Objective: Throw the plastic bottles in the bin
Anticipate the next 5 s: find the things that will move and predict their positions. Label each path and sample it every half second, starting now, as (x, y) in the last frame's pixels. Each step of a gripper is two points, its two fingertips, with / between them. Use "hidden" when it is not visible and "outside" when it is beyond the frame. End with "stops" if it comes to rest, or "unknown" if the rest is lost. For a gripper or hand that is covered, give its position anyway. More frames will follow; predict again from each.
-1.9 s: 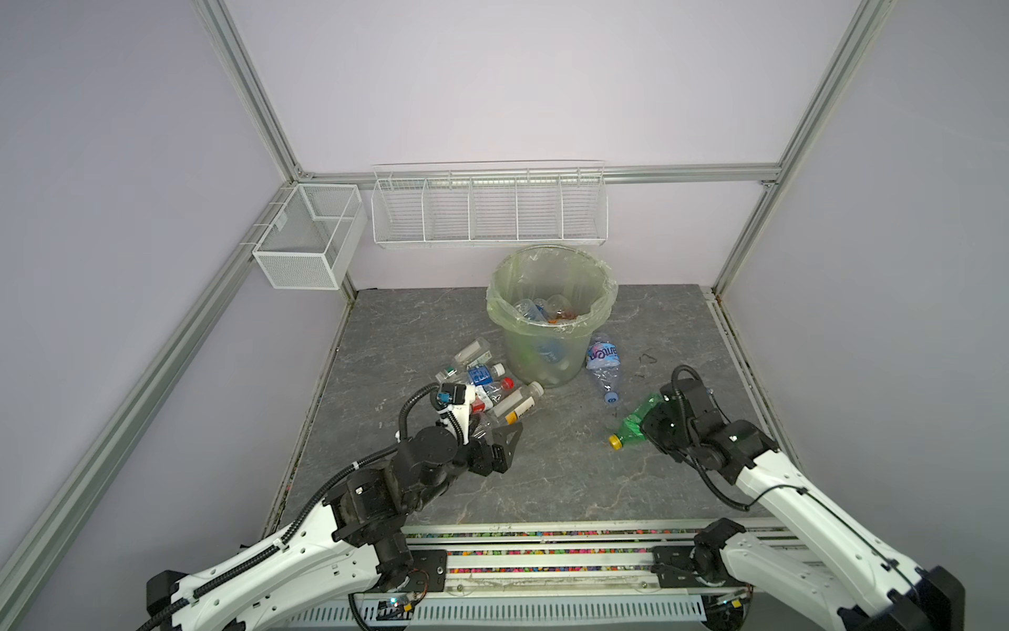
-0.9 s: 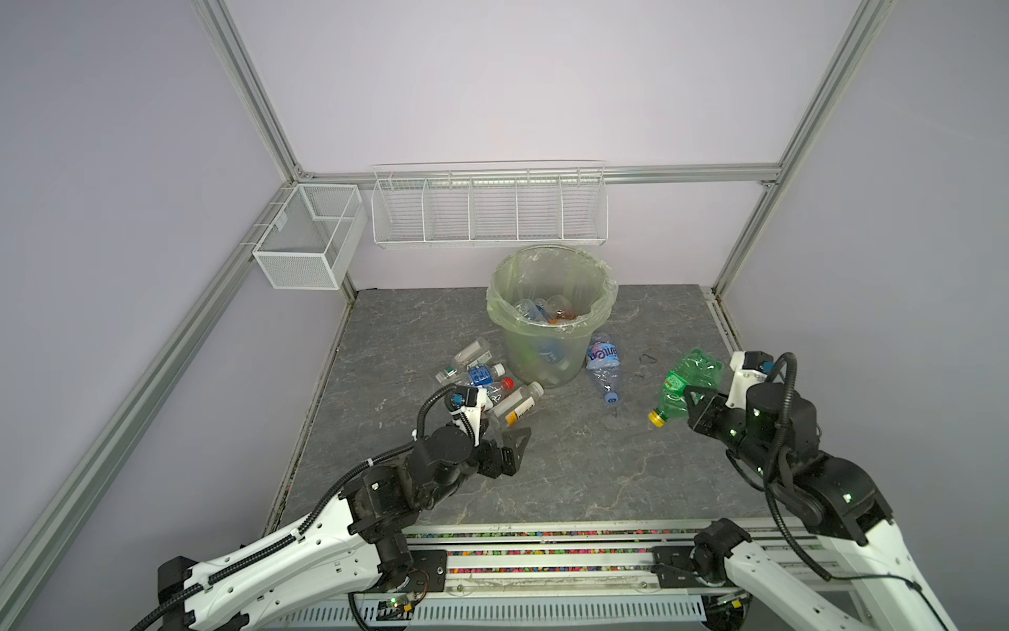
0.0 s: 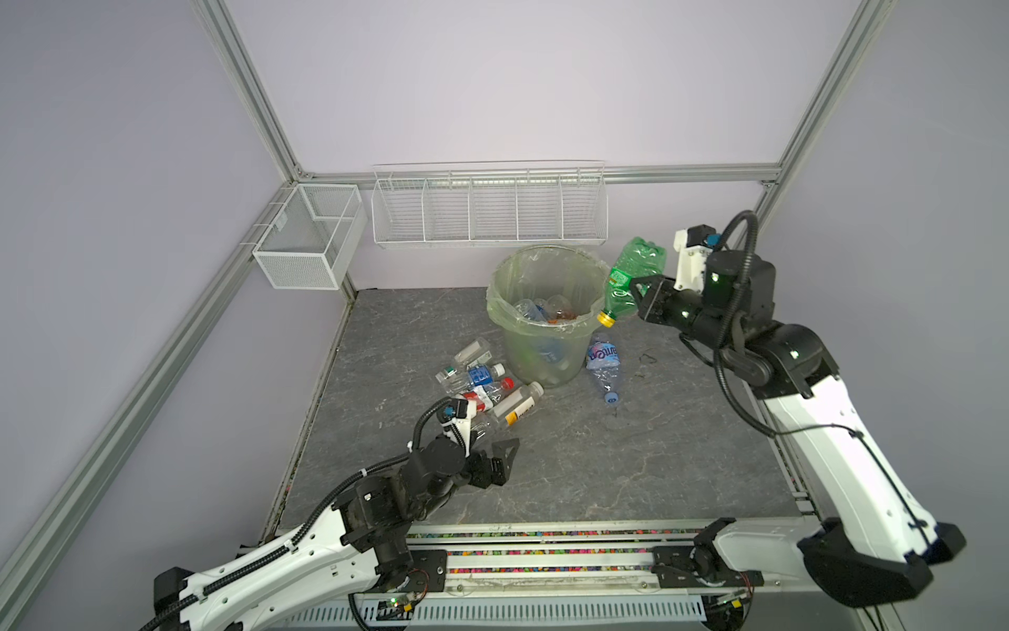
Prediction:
green bottle with yellow cap: (632, 278) (575, 286) (553, 295) stops
large clear bottle with blue label: (470, 448) (470, 448) (470, 448) (467, 445) (469, 449) (483, 463) (495, 473) (495, 475) (498, 469) (503, 442) (485, 403)
left gripper: (492, 443)/(520, 439) (481, 446)/(508, 442) (481, 445)/(508, 440) (470, 430)/(492, 428) (465, 424)/(485, 425) (477, 435)/(497, 436) (487, 450)/(510, 452) (489, 470)/(515, 472) (487, 470)/(512, 474) (490, 451)/(514, 456) (473, 423)/(504, 422)
right gripper: (632, 281)/(640, 304) (563, 273)/(566, 295) (609, 301)/(616, 328) (621, 350)/(630, 378) (631, 386)/(640, 416) (635, 399)/(646, 429) (640, 408)/(651, 439) (643, 414)/(654, 446) (645, 420)/(656, 450) (646, 426)/(656, 456) (642, 435)/(653, 463)

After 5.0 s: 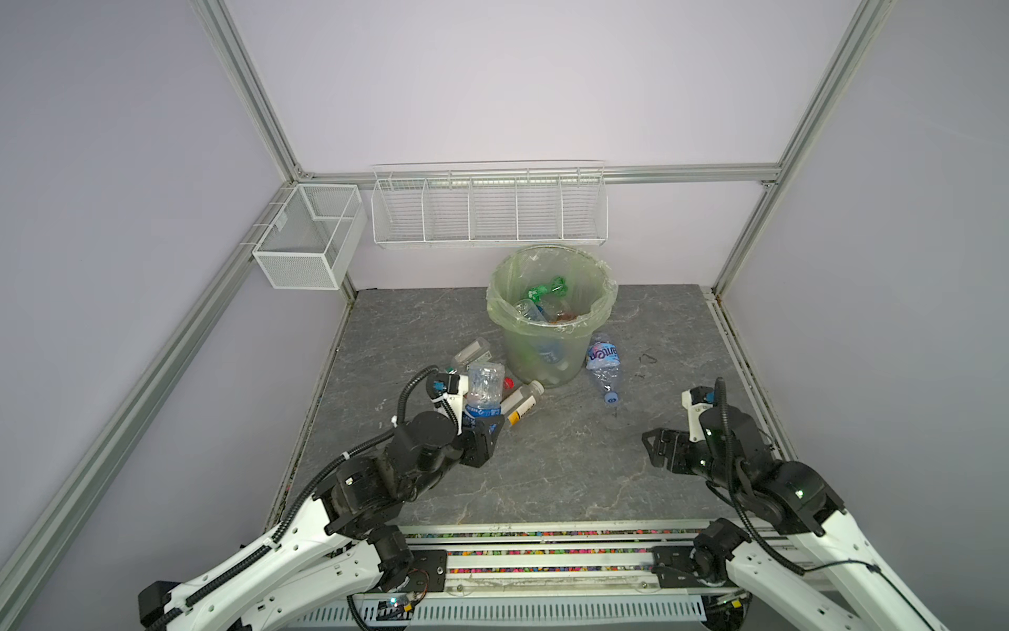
large clear bottle with blue label: (484, 401) (476, 362) (481, 330) (503, 307) (538, 281) (540, 261) (550, 236) (550, 288) (549, 310) stops
left gripper: (471, 421)/(503, 420) (462, 390)/(495, 388) (468, 361)/(502, 357) (492, 339)/(526, 332) (525, 314)/(560, 306) (529, 285)/(562, 274) (540, 258)/(572, 247) (538, 250)/(573, 237) (511, 255)/(554, 245) (474, 303)/(506, 294) (477, 363)/(501, 360)
right gripper: (642, 435)/(653, 464) (639, 441)/(652, 470) (638, 446)/(651, 474) (640, 450)/(653, 479) (638, 453)/(653, 481) stops

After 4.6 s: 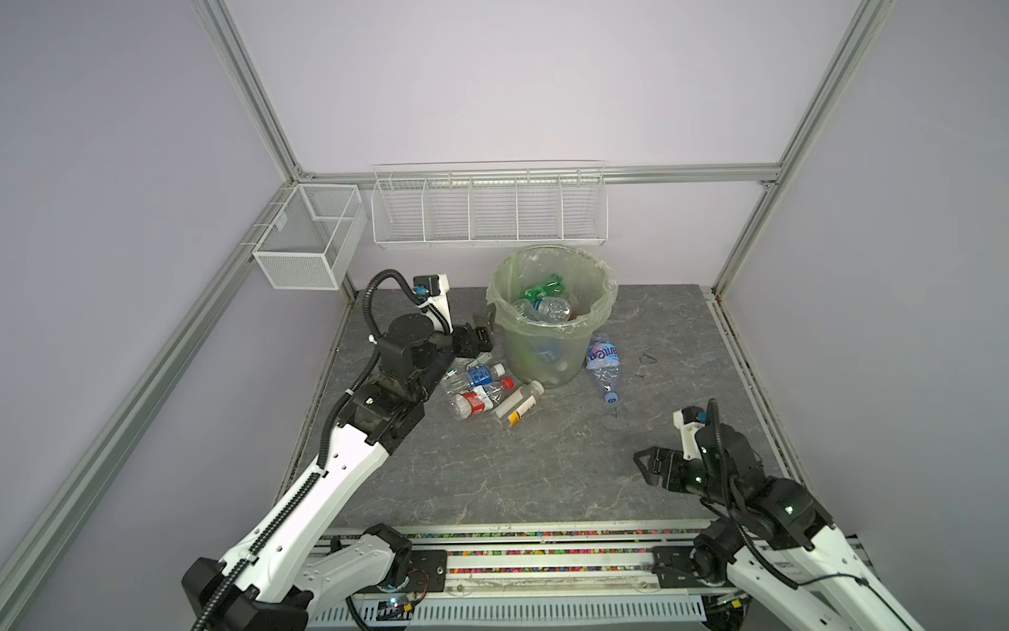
bottle with white and yellow label: (517, 404) (517, 404) (517, 404) (517, 404) (519, 404) (520, 408) (518, 413) (512, 411) (489, 400) (471, 386) (472, 359)
left gripper: (467, 314)/(495, 306) (479, 375)/(503, 374) (504, 389)/(524, 392) (511, 386)/(531, 393) (515, 391)/(535, 398) (514, 404)/(533, 410) (507, 416)/(526, 421) (501, 422)/(521, 425) (480, 420)/(504, 421) (461, 412)/(490, 410) (462, 389)/(495, 385)

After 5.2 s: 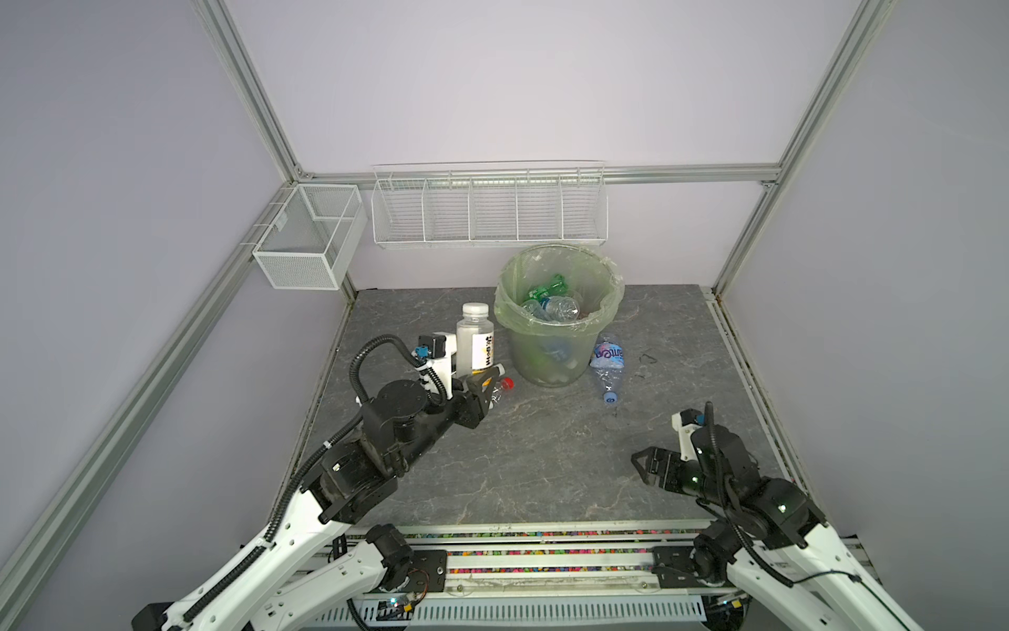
bottle with white and yellow label: (475, 347) (504, 307) (538, 266) (558, 273) (574, 293) (587, 309) stops
left gripper: (465, 379)/(498, 374) (493, 339)/(527, 330) (526, 295)/(558, 286) (520, 305)/(553, 297) (504, 329)/(538, 321) (488, 359)/(521, 351) (470, 403)/(498, 397) (462, 418)/(489, 412) (456, 428)/(484, 421) stops
right gripper: (631, 454)/(646, 483) (631, 456)/(646, 484) (632, 456)/(646, 484) (632, 454)/(646, 482) (632, 453)/(645, 480) (630, 443)/(641, 469) (616, 402)/(619, 428) (605, 378)/(605, 402) (596, 361)/(594, 381) (598, 355)/(595, 375) (606, 352)/(601, 372)

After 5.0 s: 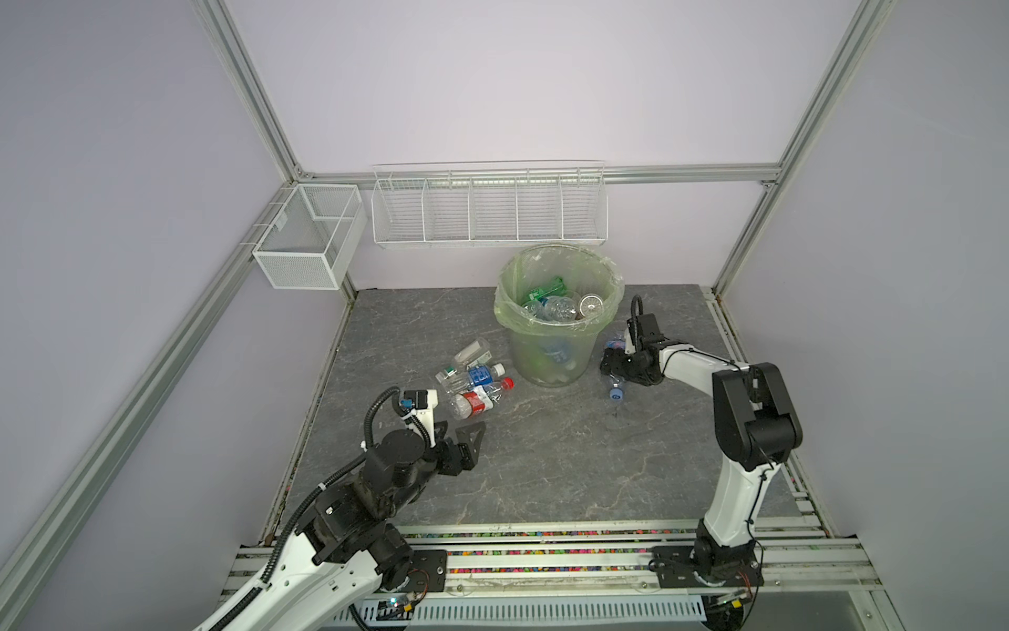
bottle with colourful label and blue cap: (615, 366) (622, 364) (637, 360) (662, 339) (662, 319) (641, 285) (580, 257) (560, 282) (549, 293) stops
left gripper: (456, 429)/(484, 423) (456, 429)/(484, 423) (456, 429)/(484, 423) (456, 429)/(484, 424) (454, 430)/(483, 424) (452, 433)/(480, 426) (449, 436)/(477, 430) (447, 438)/(475, 432) (448, 434)/(477, 428) (450, 408)/(475, 407) (451, 374)/(471, 380)
right gripper: (605, 352)/(601, 372) (617, 351)/(610, 370) (633, 349)/(625, 368) (646, 347)/(651, 372) (642, 331)/(657, 366) (621, 299)/(638, 334) (566, 259)/(579, 286) (574, 267)/(586, 294) (596, 301)/(609, 330) (611, 339)/(625, 371) (626, 379)/(642, 412)

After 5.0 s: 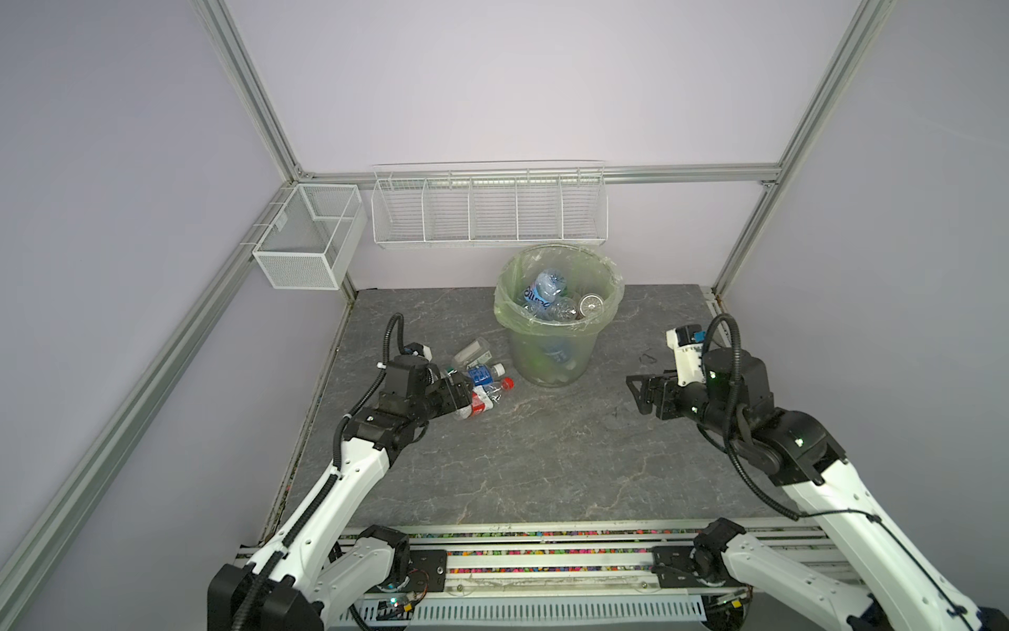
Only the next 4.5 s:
bottle with red label and red cap: (482, 398) (485, 397) (494, 396) (504, 399) (497, 399) (501, 401) (503, 401) (504, 399) (495, 389) (485, 373)
small bottle with blue label and white cap: (476, 377) (477, 378) (481, 382) hidden hidden hidden hidden hidden hidden (489, 395)
left gripper: (451, 374)/(471, 380) (466, 380)/(487, 387) (481, 395)/(503, 400) (495, 398)/(517, 404) (496, 383)/(519, 391) (502, 390)/(524, 398) (503, 396)/(525, 403) (500, 399)/(522, 405) (488, 396)/(510, 401) (476, 388)/(499, 390)
right gripper: (626, 379)/(642, 412) (633, 399)/(648, 433) (632, 411)/(646, 444) (633, 412)/(647, 446) (635, 413)/(649, 448) (636, 416)/(650, 450) (638, 420)/(652, 453) (641, 423)/(656, 457) stops

